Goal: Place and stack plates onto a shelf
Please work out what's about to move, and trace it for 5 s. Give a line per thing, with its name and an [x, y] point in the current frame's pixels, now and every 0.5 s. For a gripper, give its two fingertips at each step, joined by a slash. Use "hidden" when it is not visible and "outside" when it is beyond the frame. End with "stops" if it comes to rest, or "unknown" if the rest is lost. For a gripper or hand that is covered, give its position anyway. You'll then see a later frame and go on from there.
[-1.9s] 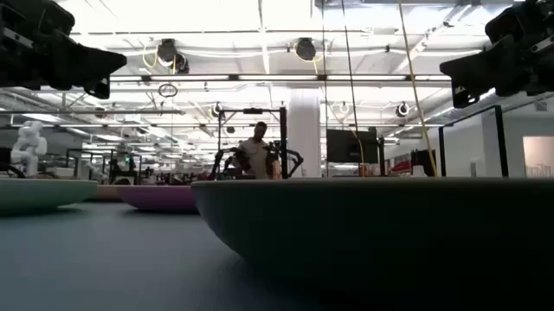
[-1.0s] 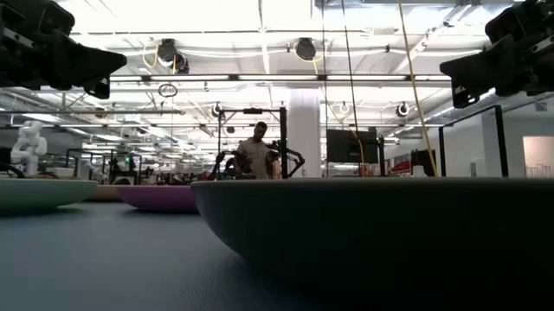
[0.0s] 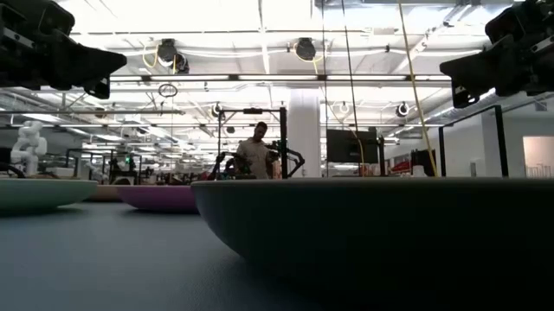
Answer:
robot's left gripper: [125, 60]/[125, 60] [125, 60]/[125, 60] [125, 60]/[125, 60] [125, 60]/[125, 60] [125, 60]/[125, 60] [125, 60]/[125, 60] [125, 60]/[125, 60] [125, 60]/[125, 60] [125, 60]/[125, 60] [131, 66]/[131, 66] [136, 14]/[136, 14]
robot's right gripper: [447, 79]/[447, 79] [447, 79]/[447, 79] [447, 79]/[447, 79] [447, 79]/[447, 79] [447, 79]/[447, 79] [445, 66]/[445, 66] [437, 43]/[437, 43] [411, 5]/[411, 5] [396, 18]/[396, 18] [400, 29]/[400, 29] [401, 36]/[401, 36]

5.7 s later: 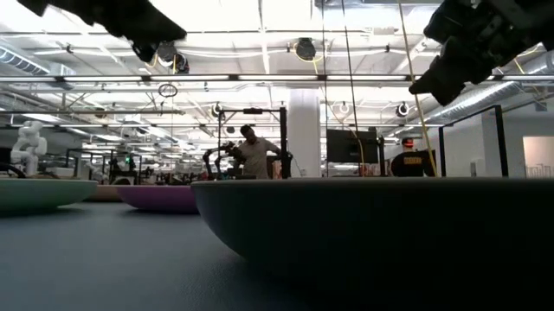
pink plate: hidden hidden hidden hidden hidden [369, 167] [370, 128] [370, 95] [370, 72] [385, 89] [398, 103]
robot's left gripper: [189, 38]/[189, 38] [222, 72]/[222, 72] [225, 72]/[225, 72] stops
robot's right gripper: [415, 90]/[415, 90] [449, 151]/[445, 152] [453, 177]/[435, 175] [448, 196]/[439, 194] [441, 190]/[440, 190] [439, 168]/[438, 168] [415, 119]/[415, 119] [410, 79]/[410, 79] [390, 64]/[390, 64] [388, 82]/[388, 82] [392, 96]/[392, 96]

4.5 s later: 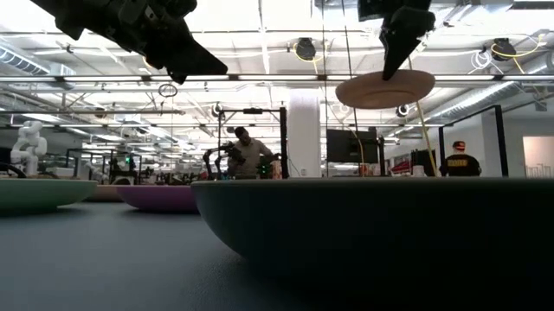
pink plate: [385, 89] [398, 103] [414, 124] [429, 145] [437, 159] [439, 164] [438, 165] stops
robot's left gripper: [228, 71]/[228, 71] [228, 71]/[228, 71] [228, 71]/[228, 71] [228, 71]/[228, 71] [230, 66]/[230, 66] [230, 66]/[230, 66] [230, 66]/[230, 66] [230, 66]/[230, 66] [230, 67]/[230, 67] [217, 103]/[218, 102] [194, 124]/[198, 122]
robot's right gripper: [388, 82]/[388, 82] [392, 96]/[392, 96] [403, 123]/[403, 123] [417, 140]/[417, 140] [426, 154]/[426, 154] [427, 160]/[427, 160] [423, 159]/[424, 159] [424, 159]/[425, 159] [423, 158]/[425, 156] [416, 104]/[416, 105] [424, 101]/[423, 102]

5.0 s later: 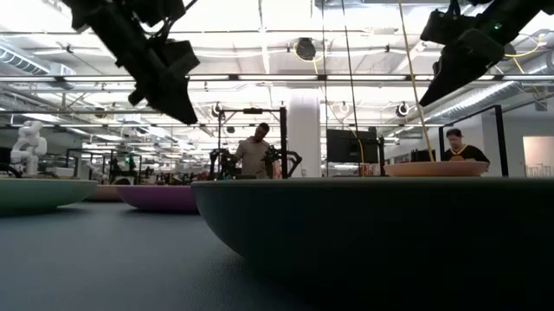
pink plate: [125, 193] [125, 193] [125, 193] [125, 193] [125, 193] [125, 193] [125, 193] [125, 193] [129, 186] [150, 150] [198, 105]
robot's left gripper: [194, 124]/[198, 122] [170, 111]/[175, 109] [129, 126]/[134, 125] [123, 157]/[127, 158] [138, 169]/[141, 169] [142, 178]/[146, 179] [144, 181]/[154, 186] [132, 192]/[138, 196] [135, 193]/[135, 193] [160, 148]/[160, 148] [207, 75]/[207, 74]

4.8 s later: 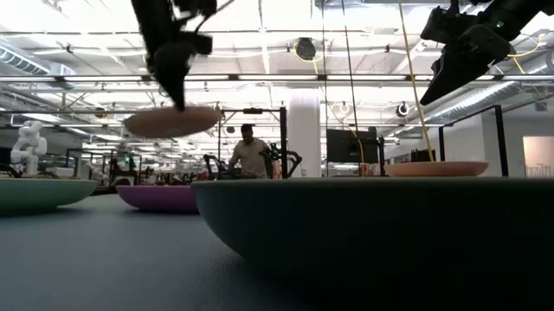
pink plate: [172, 122] [228, 85] [281, 54] [314, 63] [348, 73] [357, 95] [346, 112] [337, 138] [336, 149] [335, 153] [335, 155]
robot's left gripper: [186, 110]/[186, 110] [230, 50]/[230, 50] [288, 33]/[288, 33] [329, 45]/[329, 45] [350, 61]/[350, 61] [358, 89]/[358, 89] [348, 104]/[349, 104] [338, 136]/[338, 136] [341, 147]/[341, 147] [337, 148]/[337, 148] [329, 155]/[329, 156]
robot's right gripper: [425, 100]/[423, 101] [425, 100]/[423, 101] [429, 84]/[426, 86] [434, 68]/[432, 70] stops

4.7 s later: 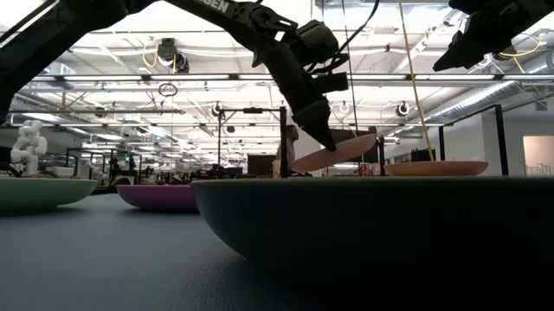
pink plate: [334, 154] [335, 156] [336, 158] [338, 166] stops
robot's left gripper: [335, 149]/[335, 149] [330, 158]/[330, 159] [335, 155]/[335, 156] [339, 152]/[339, 154] [338, 152]/[339, 154] [337, 148]/[339, 149] [330, 154]/[333, 156] [326, 162]/[328, 163] [330, 111]/[333, 113] [292, 63]/[296, 61] [270, 60]/[273, 58]
robot's right gripper: [436, 66]/[434, 69] [436, 66]/[434, 69] [436, 66]/[434, 69] [436, 66]/[434, 69] [436, 66]/[434, 69] [425, 87]/[425, 88] [418, 107]/[418, 108] [420, 108]/[420, 108] [416, 106]/[416, 106] [413, 115]/[415, 113] [387, 126]/[387, 126]

